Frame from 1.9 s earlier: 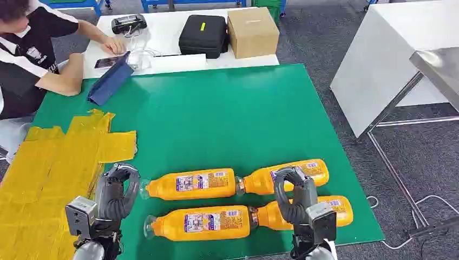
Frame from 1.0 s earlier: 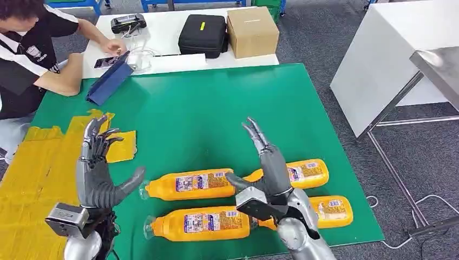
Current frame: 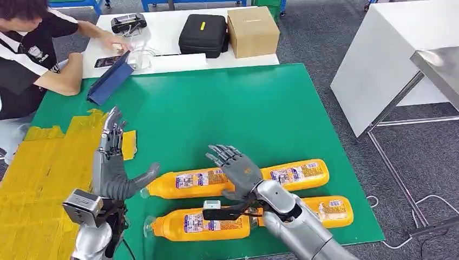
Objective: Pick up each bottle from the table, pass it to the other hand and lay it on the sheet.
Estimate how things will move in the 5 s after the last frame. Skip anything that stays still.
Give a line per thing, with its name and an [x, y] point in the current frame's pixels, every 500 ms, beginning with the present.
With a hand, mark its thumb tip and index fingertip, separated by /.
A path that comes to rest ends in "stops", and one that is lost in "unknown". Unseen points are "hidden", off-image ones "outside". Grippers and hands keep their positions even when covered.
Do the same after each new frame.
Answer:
orange detergent bottle: [189, 183] [189, 182] [189, 182] [188, 176] [187, 173] [188, 155] [193, 138] stops
left robot hand: [157, 164]/[117, 108] [164, 164]/[126, 105] [166, 163]/[130, 105] [169, 162]/[132, 105] [169, 162]/[133, 107] [171, 165]/[137, 109] [174, 167]/[138, 111] [174, 168]/[139, 112] [175, 168]/[141, 112] [178, 165]/[147, 109] [180, 162]/[151, 107]
right robot hand: [223, 193]/[207, 154] [212, 195]/[197, 156] [206, 197]/[192, 159] [204, 192]/[194, 161] [204, 189]/[194, 159] [204, 179]/[201, 143] [205, 167]/[210, 131] [207, 166]/[214, 130] [207, 167]/[214, 131] [203, 170]/[213, 134] [202, 173]/[213, 136]
human hand on the right: [114, 50]/[125, 51] [96, 60]/[117, 55] [101, 54]/[119, 54] [113, 54]/[121, 54] [114, 52]/[121, 53] [108, 54]/[119, 52] [108, 56]/[117, 53] [105, 56]/[112, 56] [99, 58]/[107, 60] [106, 55]/[113, 56] [108, 54]/[116, 54]

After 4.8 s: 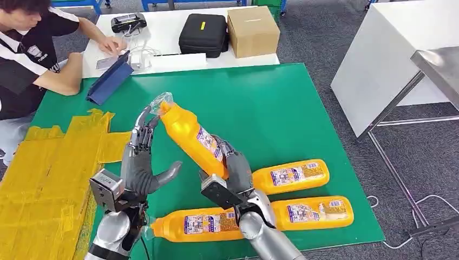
orange detergent bottle: [196, 139] [197, 139] [199, 139] [211, 123] [222, 116] [193, 134] [167, 151] [164, 154] [163, 156] [162, 153] [116, 133]
left robot hand: [179, 163]/[150, 107] [180, 162]/[152, 106] [181, 160]/[154, 105] [185, 168]/[162, 118] [187, 172]/[166, 122] [186, 171]/[166, 123] [185, 171]/[166, 124] [182, 171]/[167, 128] [180, 169]/[169, 134] [182, 169]/[171, 132] [138, 143]/[105, 119]
right robot hand: [202, 172]/[212, 136] [203, 173]/[214, 136] [204, 173]/[216, 136] [212, 160]/[229, 126] [218, 153]/[239, 121] [198, 170]/[212, 133] [180, 186]/[188, 146] [177, 189]/[183, 149] [175, 190]/[180, 149] [174, 190]/[184, 146] [189, 177]/[211, 123]
human hand on the right: [110, 53]/[116, 54] [105, 56]/[116, 55] [100, 60]/[115, 55] [101, 51]/[118, 48] [107, 52]/[116, 53] [109, 53]/[115, 55] [106, 53]/[112, 53] [100, 53]/[106, 55] [93, 54]/[100, 59] [106, 52]/[113, 54] [109, 52]/[116, 54]

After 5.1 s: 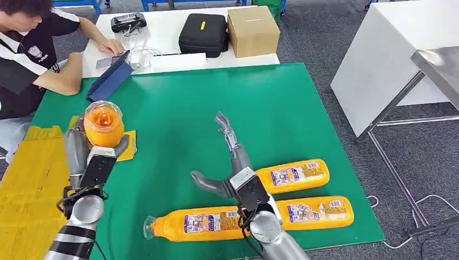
orange detergent bottle: [104, 129] [79, 157] [70, 169] [68, 165] [69, 167] [69, 168] [69, 168] [69, 168] [69, 170] [70, 174] [72, 158]
left robot hand: [127, 137]/[89, 116] [97, 167]/[90, 134] [86, 179]/[80, 143] [95, 175]/[78, 137] [97, 175]/[79, 135] [97, 175]/[80, 135] [97, 175]/[80, 135] [97, 175]/[80, 135] [112, 165]/[87, 129] [135, 150]/[99, 117] [136, 148]/[99, 113]
right robot hand: [193, 174]/[217, 117] [207, 164]/[238, 106] [204, 163]/[235, 106] [195, 173]/[218, 113] [193, 175]/[213, 115] [192, 175]/[212, 115] [192, 175]/[212, 115] [192, 175]/[212, 115] [193, 193]/[196, 139] [196, 223]/[174, 178] [200, 229]/[174, 188]
human hand on the left: outside outside outside outside outside [77, 55]/[81, 57] [43, 94]/[43, 100] [8, 134]/[5, 143] outside outside [43, 132]/[49, 150]

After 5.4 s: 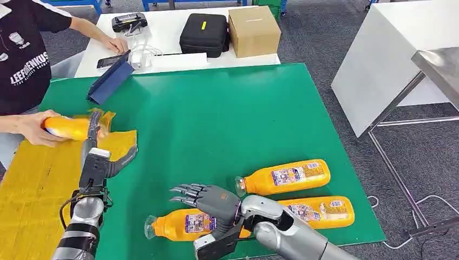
orange detergent bottle: [75, 128] [56, 91] [58, 89] stops
orange detergent bottle: [199, 225] [199, 225] [200, 217] [202, 210] [201, 204] [203, 195] [204, 190] [204, 187] [202, 181] [191, 168] [199, 157]
orange detergent bottle: [285, 177] [285, 177] [284, 176] [284, 175] [283, 173] [282, 170] [281, 169] [279, 168] [280, 169] stops
left robot hand: [136, 147]/[99, 111] [136, 145]/[100, 109] [137, 145]/[101, 110] [137, 146]/[101, 111] [137, 148]/[100, 114] [136, 151]/[99, 117] [136, 152]/[100, 119] [137, 152]/[101, 119] [137, 152]/[102, 119] [136, 154]/[98, 123] [144, 172]/[126, 130]
right robot hand: [202, 237]/[170, 199] [203, 242]/[169, 209] [208, 236]/[176, 203] [212, 230]/[184, 198] [210, 224]/[184, 190] [209, 214]/[188, 181] [207, 207]/[190, 176] [206, 204]/[191, 174] [204, 200]/[193, 168] [195, 191]/[196, 155] [199, 182]/[208, 146]
human hand on the left: [60, 115]/[66, 139] [57, 103]/[75, 116] [67, 75]/[80, 81] [77, 47]/[85, 45] outside outside outside outside outside outside outside

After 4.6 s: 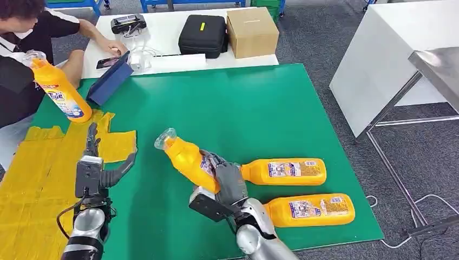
orange detergent bottle: [194, 163] [201, 155] [197, 154] [187, 159] [175, 166] [164, 172] [164, 174] [165, 180] [164, 184] [163, 183] [163, 180]
left robot hand: [133, 154]/[95, 124] [147, 177]/[134, 132] [157, 190]/[154, 139] [159, 189]/[154, 137] [158, 188]/[153, 136] [153, 186]/[152, 136] [153, 187]/[155, 137] [154, 185]/[156, 135] [156, 182]/[156, 131] [159, 182]/[158, 130] [163, 183]/[160, 130]
right robot hand: [196, 187]/[200, 151] [199, 181]/[210, 144] [196, 179]/[206, 142] [187, 184]/[195, 145] [176, 190]/[181, 150] [167, 195]/[167, 155] [166, 196]/[164, 156] [166, 203]/[164, 163] [166, 206]/[165, 168] [166, 204]/[167, 166] [167, 201]/[168, 162]
human hand on the right: [115, 55]/[122, 54] [113, 55]/[121, 53] [113, 51]/[120, 51] [101, 56]/[108, 53] [94, 59]/[102, 55] [98, 57]/[106, 56] [103, 54]/[110, 55] [106, 53]/[112, 53] stops

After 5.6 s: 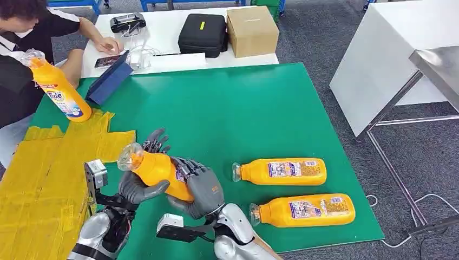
orange detergent bottle: [163, 176] [163, 175] [164, 175] [164, 174] [159, 171] [153, 164] [115, 139] [62, 145] [59, 154] [63, 148] [64, 141]
left robot hand: [168, 183]/[164, 130] [171, 181]/[169, 143] [171, 180]/[170, 151] [170, 179]/[169, 151] [164, 171]/[161, 148] [157, 162]/[152, 142] [138, 140]/[117, 118] [99, 153]/[95, 128] [90, 168]/[84, 135] [95, 165]/[85, 131] [99, 159]/[87, 127]
right robot hand: [169, 198]/[170, 158] [169, 198]/[171, 157] [169, 198]/[171, 158] [168, 197]/[171, 158] [164, 198]/[169, 150] [162, 198]/[169, 147] [172, 185]/[191, 133] [198, 164]/[230, 115] [206, 158]/[241, 109] stops

